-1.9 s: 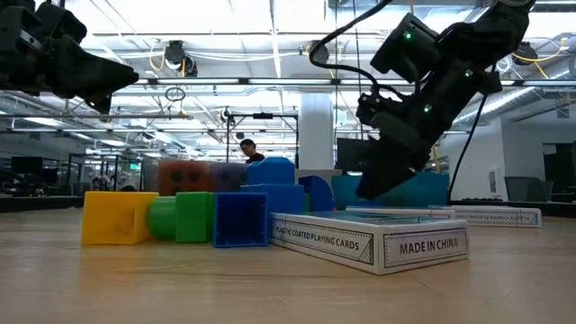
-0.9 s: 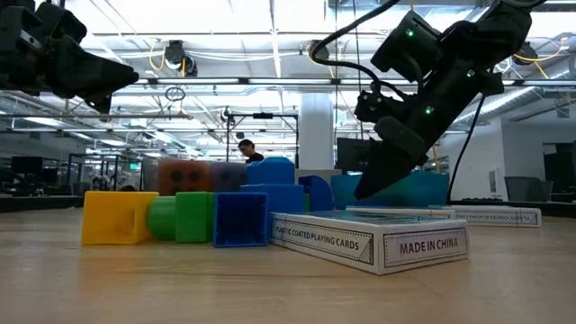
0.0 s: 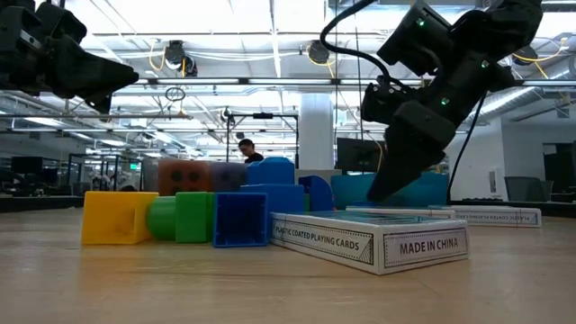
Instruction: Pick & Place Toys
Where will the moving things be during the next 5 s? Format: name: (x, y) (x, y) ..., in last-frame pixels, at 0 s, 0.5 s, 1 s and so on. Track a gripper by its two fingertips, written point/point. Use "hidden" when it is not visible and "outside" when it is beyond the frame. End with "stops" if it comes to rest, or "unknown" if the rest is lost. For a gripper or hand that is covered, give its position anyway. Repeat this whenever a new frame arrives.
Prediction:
blue toy block: (362, 208) (362, 208) (362, 208) (362, 208) (362, 208) (366, 207) (359, 181) (352, 202) stops
robot's right gripper: (380, 196)/(380, 199) (370, 177)/(359, 177) (384, 192)/(363, 184) (377, 210)/(354, 193) (387, 220)/(365, 212) (390, 216)/(378, 212) (373, 134)/(372, 132) (373, 132)/(374, 132) (349, 164)/(349, 164) (356, 202)/(356, 198) (363, 205)/(359, 200)

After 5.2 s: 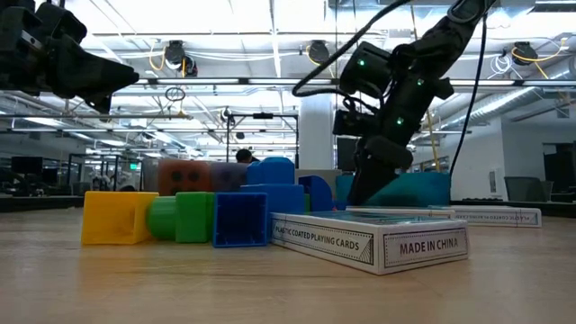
blue toy block: (349, 203) (345, 197) (340, 190) (381, 149) hidden hidden hidden hidden hidden hidden hidden
robot's right gripper: (359, 201)/(357, 198) (353, 208)/(354, 205) (350, 189)/(350, 188) (390, 137)/(392, 135) (427, 168)/(430, 167) (428, 182)/(432, 180) (424, 169)/(430, 166) (433, 156)/(435, 160) (428, 178)/(429, 179) (415, 173)/(416, 173) (415, 173)/(415, 173)

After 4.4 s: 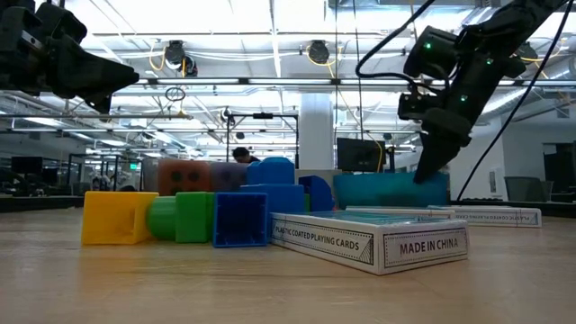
robot's left gripper: (139, 77)/(133, 72) (138, 77)/(133, 72) (138, 77)/(133, 72) (139, 77)/(133, 72) (138, 77)/(133, 72) (138, 77)/(133, 72) (139, 54)/(134, 48) (137, 36)/(132, 29) (141, 30)/(132, 14) (146, 34)/outside (142, 174)/(116, 162)
robot's right gripper: (420, 175)/(420, 175) (414, 172)/(414, 173) (414, 171)/(414, 171) (402, 164)/(404, 165) (401, 107)/(402, 112) (419, 97)/(419, 99) (437, 74)/(437, 74) (443, 82)/(443, 82) stops

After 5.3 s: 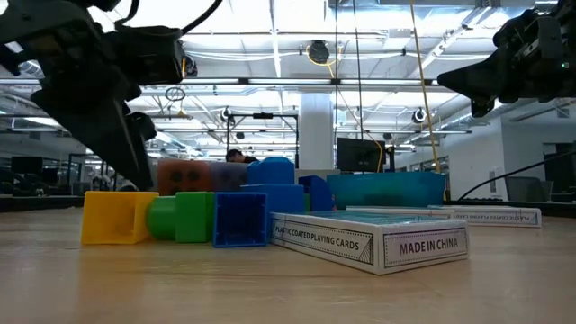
green toy block: hidden hidden hidden hidden hidden (184, 129) (233, 93) (257, 85) (282, 87) (346, 77) (352, 78)
robot's left gripper: (153, 187)/(137, 175) (145, 197)/(127, 191) (133, 220)/(99, 226) (146, 225)/(122, 234) (135, 231)/(121, 237) (151, 183)/(143, 185) (235, 91)/(235, 101) (259, 82)/(260, 92) (282, 84)/(285, 95) (341, 74)/(344, 86) (347, 74)/(350, 87)
robot's right gripper: (443, 86)/(443, 86) (443, 86)/(443, 86) (443, 86)/(443, 86) (443, 86)/(443, 86) (443, 86)/(443, 86) (443, 86)/(443, 86) (443, 86)/(443, 86) (444, 47)/(444, 47) (441, 48)/(441, 49) (407, 68)/(406, 89) (368, 59)/(367, 86)

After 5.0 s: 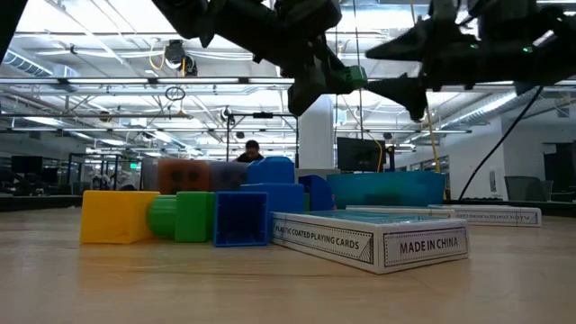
green toy block: (352, 78) (351, 78) (348, 78) (368, 111) hidden hidden hidden hidden hidden hidden hidden
robot's left gripper: (347, 74)/(350, 87) (347, 73)/(350, 86) (346, 72)/(351, 86) (330, 49)/(338, 46) (294, 85)/(299, 72) (295, 83)/(300, 69) (297, 80)/(302, 63) (286, 110)/(290, 87) (254, 172)/(266, 156) (232, 213)/(247, 207) (209, 215)/(218, 216)
robot's right gripper: (368, 59)/(367, 86) (345, 62)/(345, 86) (345, 77)/(345, 85) (360, 89)/(362, 95) (402, 156)/(406, 156) (400, 157)/(411, 158) (385, 85)/(385, 103) (390, 72)/(384, 91) stops

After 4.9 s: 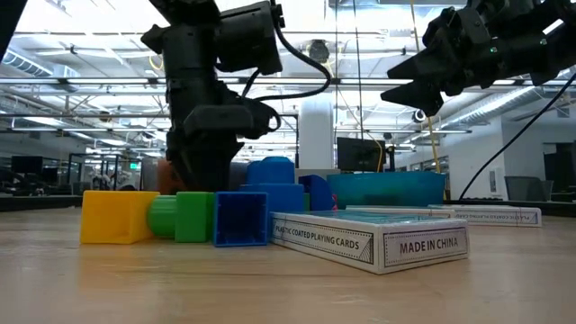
red toy block: hidden hidden (218, 179) (306, 107) (337, 81) (348, 76) (352, 88) (356, 100) (388, 161) (395, 175) hidden
robot's left gripper: (209, 215)/(220, 216) (205, 216)/(209, 217) (206, 207)/(207, 208) (316, 106)/(322, 103) (346, 75)/(351, 69) (348, 83)/(353, 78) (348, 83)/(354, 77) (315, 50)/(328, 30) (320, 78)/(334, 62) (325, 86)/(340, 73) (324, 88)/(339, 75)
robot's right gripper: (390, 74)/(385, 94) (390, 74)/(385, 94) (390, 74)/(385, 94) (388, 78)/(384, 97) (368, 59)/(361, 80) (356, 62)/(349, 81) (352, 69)/(349, 75) (357, 77)/(356, 84) (391, 151)/(395, 151) (400, 166)/(407, 165) (383, 138)/(390, 147)

